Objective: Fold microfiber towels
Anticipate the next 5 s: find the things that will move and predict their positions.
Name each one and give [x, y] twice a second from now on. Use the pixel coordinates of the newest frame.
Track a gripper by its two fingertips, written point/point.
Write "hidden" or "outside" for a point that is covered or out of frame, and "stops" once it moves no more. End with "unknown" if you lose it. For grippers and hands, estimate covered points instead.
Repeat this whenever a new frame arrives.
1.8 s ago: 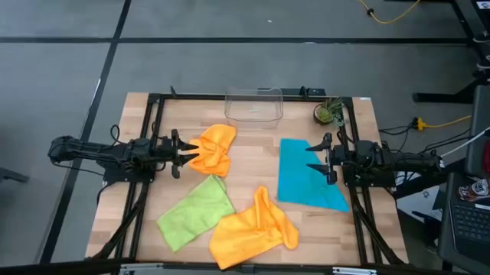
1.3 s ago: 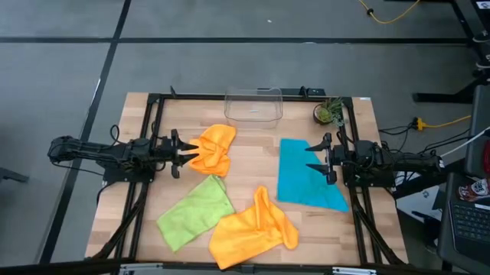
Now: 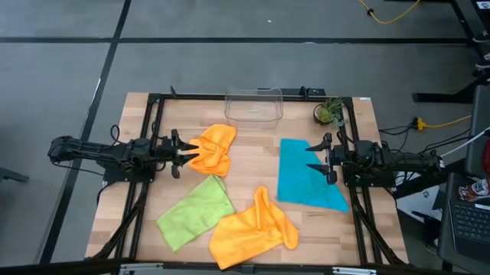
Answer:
robot's left gripper: [200, 149]/[200, 155] [200, 149]/[200, 155] [200, 148]/[200, 155] [196, 138]/[196, 145] [195, 136]/[195, 141] [192, 129]/[193, 133] stops
robot's right gripper: [306, 165]/[305, 150] [306, 164]/[306, 150] [307, 162]/[305, 151] [308, 144]/[309, 137] [315, 135]/[314, 128] [314, 135]/[315, 128] [313, 135]/[314, 129] [305, 140]/[306, 133] [285, 184]/[285, 173] [282, 201]/[284, 190] [277, 200]/[280, 188]

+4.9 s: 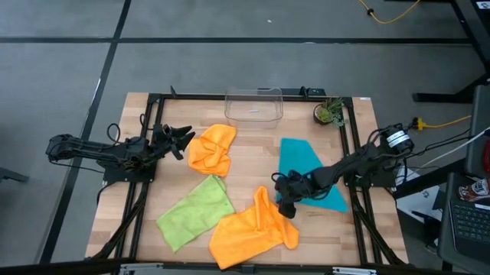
blue microfiber towel: [306, 178] [305, 177] [305, 178] [286, 184] [270, 189] [267, 189] [267, 189] [266, 185] [262, 177] [260, 168] [263, 162]
robot's left gripper: [193, 128]/[196, 133] [193, 128]/[196, 133] [193, 128]/[196, 134] [190, 119]/[193, 126] [226, 136]/[226, 147] [242, 168]/[241, 179] [239, 180]/[238, 190] [236, 176]/[237, 185] [237, 179]/[237, 179] [240, 142]/[240, 142] [239, 156]/[239, 156]
robot's right gripper: [277, 201]/[280, 189] [278, 200]/[281, 188] [280, 192]/[281, 190] [274, 186]/[274, 186] [259, 177]/[259, 177] [256, 174]/[256, 174] [256, 174]/[256, 174] [255, 174]/[255, 174] [257, 172]/[257, 172] [282, 154]/[282, 154] [286, 159]/[286, 159]

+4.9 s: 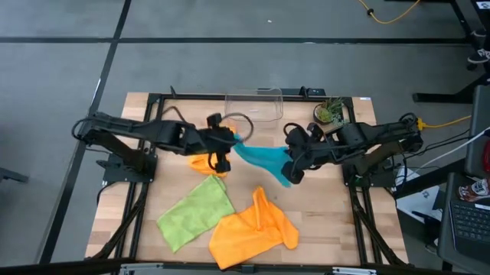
blue microfiber towel: [264, 159] [260, 173] [269, 154] [269, 122] [261, 160] [260, 170] [266, 128] [260, 164] [260, 176] [262, 174] [264, 175]
robot's left gripper: [238, 146]/[238, 146] [241, 150]/[241, 150] [251, 130]/[251, 130] [256, 115]/[256, 115] [225, 173]/[225, 173] [238, 154]/[238, 154] [245, 120]/[245, 120] [223, 175]/[223, 175] [233, 176]/[233, 176] [244, 163]/[244, 163] [249, 158]/[249, 158]
robot's right gripper: [286, 154]/[286, 154] [287, 156]/[287, 156] [300, 134]/[300, 134] [295, 115]/[295, 114] [275, 181]/[275, 181] [280, 170]/[280, 169] [292, 131]/[292, 131] [274, 189]/[274, 189] [276, 196]/[276, 196] [285, 187]/[286, 187] [289, 184]/[289, 183]

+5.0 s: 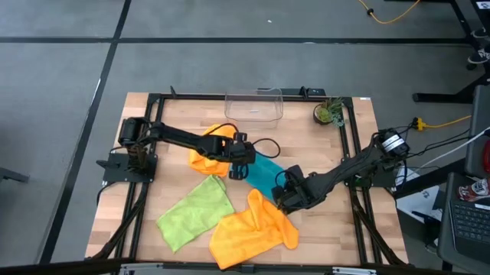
large orange microfiber towel: [252, 231] [252, 231] [252, 231] [252, 231] [234, 228] [212, 225] [197, 212] [196, 205] stops
green microfiber towel: [196, 213] [196, 213] [196, 213] [196, 213] [187, 212] [176, 211] [165, 209] stops
robot's left gripper: [249, 158]/[249, 158] [251, 152]/[250, 156] [246, 142]/[247, 149] [246, 181]/[245, 188] [275, 210]/[274, 217] [237, 216]/[239, 222] [191, 193]/[192, 198] [227, 168]/[231, 172] [278, 180]/[281, 183] [282, 185]/[285, 189] [275, 190]/[278, 193]
robot's right gripper: [289, 184]/[289, 183] [297, 182]/[302, 180] [295, 182]/[305, 178] [294, 177]/[304, 171] [300, 162]/[309, 155] [306, 157]/[314, 149] [311, 161]/[317, 152] [319, 162]/[325, 152] [324, 177]/[327, 166] [322, 175]/[326, 164] [321, 173]/[325, 163]

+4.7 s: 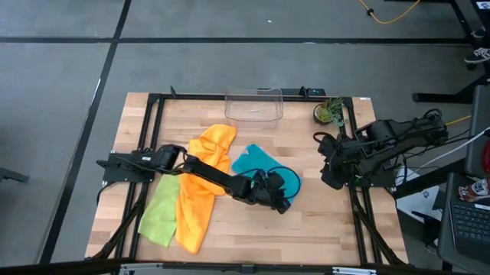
blue microfiber towel: [266, 175] [266, 176] [266, 176] [260, 182] [250, 191] [250, 192] [251, 192] [254, 189] [257, 185] [260, 182] [260, 182]
robot's left gripper: [282, 188]/[285, 191] [272, 195]/[274, 199] [276, 199]/[279, 203] [254, 215]/[256, 219] [241, 214]/[244, 219] [242, 204]/[246, 208] [254, 180]/[257, 184] [266, 169]/[269, 172] [252, 168]/[252, 174] [234, 180]/[234, 189] [228, 179]/[231, 194]
robot's right gripper: [322, 173]/[325, 163] [321, 173]/[325, 163] [321, 172]/[325, 163] [322, 176]/[327, 167] [325, 181]/[328, 171] [323, 183]/[326, 173] [317, 176]/[321, 166] [316, 177]/[321, 167] [318, 184]/[319, 173] [297, 199]/[296, 186] [283, 207]/[283, 195]

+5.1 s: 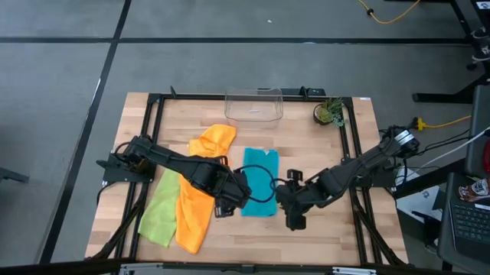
robot's left gripper: [226, 185]/[227, 199] [216, 185]/[217, 200] [236, 200]/[235, 214] [245, 207]/[243, 220] [257, 210]/[256, 223] [249, 211]/[247, 224] [251, 211]/[250, 224] [247, 209]/[246, 222] [247, 212]/[246, 224] [245, 209]/[244, 219] [245, 210]/[245, 210]
robot's right gripper: [280, 209]/[281, 196] [277, 211]/[277, 199] [274, 213]/[274, 195] [273, 222]/[273, 205] [286, 226]/[284, 208] [276, 228]/[275, 211] [276, 225]/[275, 208] [276, 223]/[274, 207] [274, 221]/[272, 205] [274, 216]/[274, 207] [274, 212]/[274, 210]

